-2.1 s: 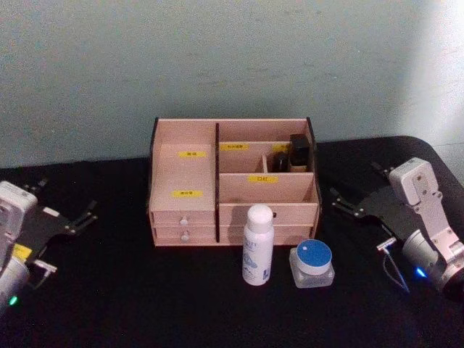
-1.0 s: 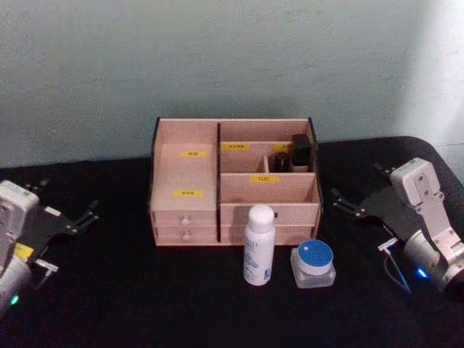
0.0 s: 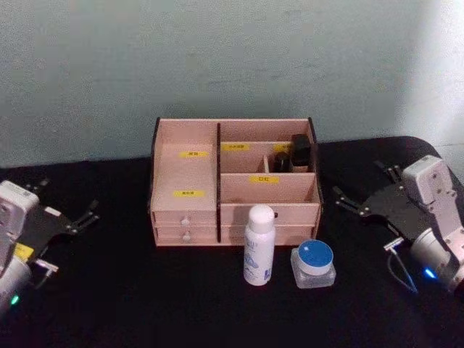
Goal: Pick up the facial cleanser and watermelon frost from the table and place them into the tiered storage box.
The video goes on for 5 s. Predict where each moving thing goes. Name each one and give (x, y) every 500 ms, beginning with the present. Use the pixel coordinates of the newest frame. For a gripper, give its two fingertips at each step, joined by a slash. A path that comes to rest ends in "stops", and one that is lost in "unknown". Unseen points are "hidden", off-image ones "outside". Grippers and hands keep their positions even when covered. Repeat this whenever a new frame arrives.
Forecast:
white spray bottle: (259, 245) (259, 245) (259, 245) (259, 245) (259, 245) (259, 245) (259, 245) (259, 244) (260, 243) (261, 234) (259, 192)
robot's right gripper: (336, 190)/(375, 165) (329, 204)/(365, 173) (298, 248)/(325, 208) (275, 266)/(298, 226) (259, 262)/(283, 227) (249, 259)/(272, 225) (245, 252)/(269, 220) (245, 252)/(269, 220) (248, 246)/(265, 224) (250, 245)/(264, 226) (252, 222)/(267, 203)

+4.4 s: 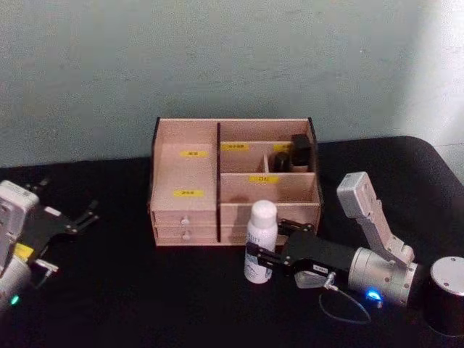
white spray bottle: (261, 242) (260, 200) (258, 158) (257, 129) (253, 127) (252, 137) (252, 145) (252, 150) stops
robot's right gripper: (250, 245)/(264, 226) (252, 232)/(266, 212) (248, 167)/(265, 150) (245, 128)/(264, 112) (242, 128)/(261, 113) (240, 138)/(259, 124) (240, 151)/(258, 137) (240, 153)/(258, 139) (237, 156)/(261, 137) (235, 156)/(266, 132) (250, 145)/(283, 120)

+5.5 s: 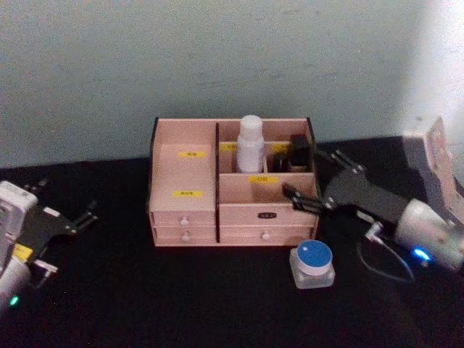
robot's right gripper: (286, 185)/(316, 153) (304, 233)/(332, 198) (309, 259)/(335, 228) (307, 266)/(333, 236) (306, 269)/(333, 240) (305, 270)/(331, 242) (304, 270)/(331, 242) (302, 269)/(328, 241) (301, 270)/(326, 242) stops

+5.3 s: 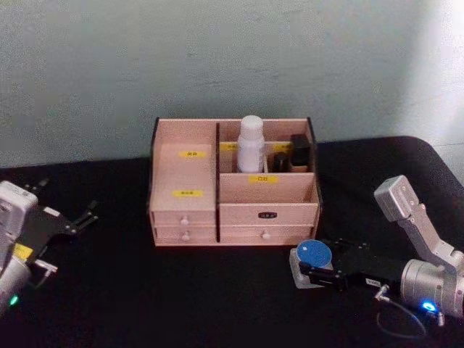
clear jar with blue lid: (312, 265) (310, 265) (299, 261) (275, 239) (244, 206) (216, 179) (202, 176) (188, 173) stops
robot's right gripper: (304, 265)/(322, 245) (304, 265)/(322, 245) (296, 265)/(313, 242) (270, 247)/(284, 220) (236, 214)/(250, 186) (208, 178)/(224, 152) (189, 169)/(206, 146) (179, 174)/(195, 152) (177, 174)/(194, 154) (178, 173)/(195, 153) (175, 177)/(198, 151)

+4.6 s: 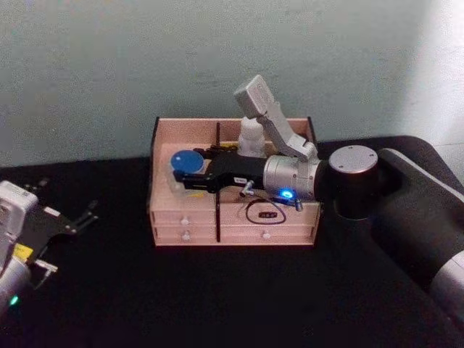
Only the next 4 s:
robot's right gripper: (178, 173)/(195, 153) (175, 178)/(199, 150) (181, 165)/(206, 135) (239, 207)/(261, 170) (342, 165)/(382, 142) (352, 181)/(393, 161) (347, 188)/(387, 168) stops

